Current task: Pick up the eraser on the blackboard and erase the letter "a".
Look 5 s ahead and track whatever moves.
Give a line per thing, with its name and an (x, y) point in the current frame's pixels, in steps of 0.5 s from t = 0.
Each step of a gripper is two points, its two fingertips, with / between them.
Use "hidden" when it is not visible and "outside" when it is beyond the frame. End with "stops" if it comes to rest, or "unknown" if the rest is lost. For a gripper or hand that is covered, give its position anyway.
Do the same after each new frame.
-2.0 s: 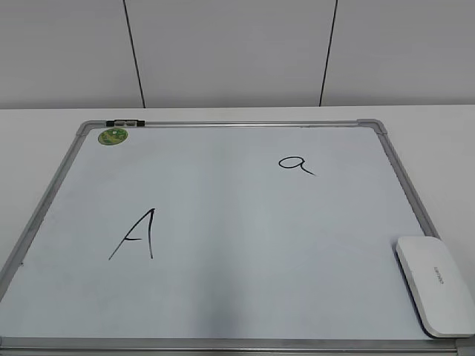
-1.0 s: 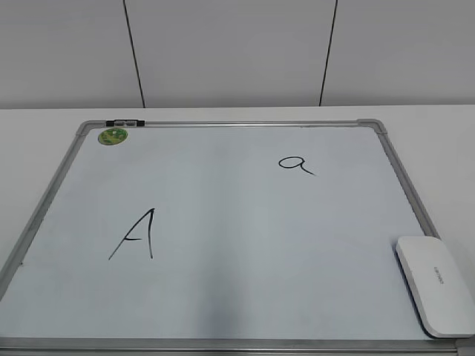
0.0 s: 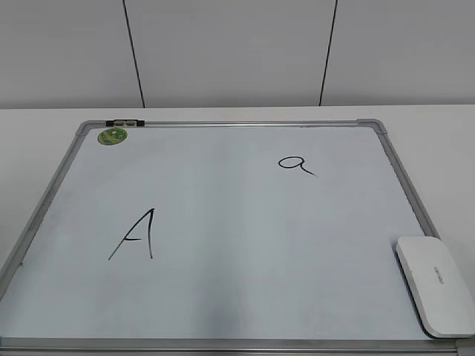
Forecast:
left gripper: outside outside outside (36, 219)/(29, 221) (40, 212)/(26, 214) (44, 206)/(23, 207) (50, 206)/(25, 208) (53, 212)/(31, 215) (49, 211)/(33, 213) (47, 210)/(34, 213) (45, 210)/(34, 213)

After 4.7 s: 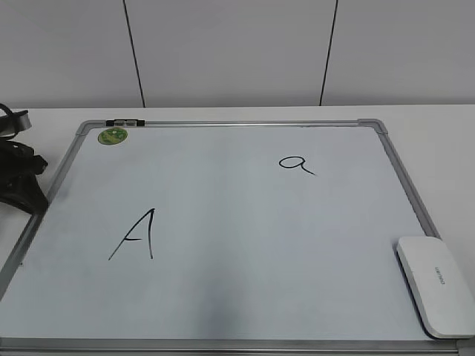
white board eraser: (438, 286) (438, 286) (438, 286) (438, 286) (438, 286) (438, 286) (438, 286) (438, 286) (438, 286) (441, 281) (446, 264)
right gripper: outside outside outside outside (444, 285)/(474, 283) (417, 277)/(474, 275) (410, 288)/(472, 286) (409, 291)/(471, 289) (411, 289)/(469, 286) (414, 284)/(471, 278) (418, 267)/(474, 256)

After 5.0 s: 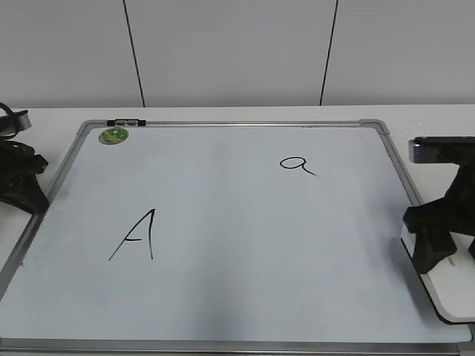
white board eraser: (448, 269) (433, 201) (384, 164) (333, 154) (327, 158) (320, 160) (297, 164) (286, 165) (310, 160) (346, 147) (377, 132)
right gripper: (419, 272)/(474, 261) (404, 202)/(462, 195) (361, 164)/(410, 159) (314, 156)/(353, 150) (309, 158)/(347, 152) (302, 162)/(340, 154) (278, 166)/(316, 155) (268, 167)/(306, 157) (292, 161)/(330, 154) (325, 148)/(368, 140) (353, 133)/(402, 125)

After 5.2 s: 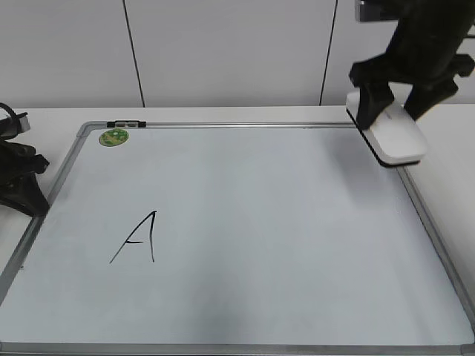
white board eraser: (387, 128) (407, 182) (409, 189) (403, 197) stops
left gripper: (47, 212)/(36, 215) (47, 212)/(36, 215) (47, 212)/(36, 215) (47, 212)/(36, 215) (47, 212)/(36, 215) (47, 212)/(36, 215) (51, 195)/(30, 200) (27, 130)/(9, 134) outside outside outside
right gripper: (362, 128)/(413, 119) (382, 182)/(433, 178) (386, 188)/(435, 187) (382, 196)/(429, 195) (381, 197)/(428, 196) (383, 179)/(430, 179) (385, 156)/(432, 156) (387, 131)/(435, 131) outside outside outside

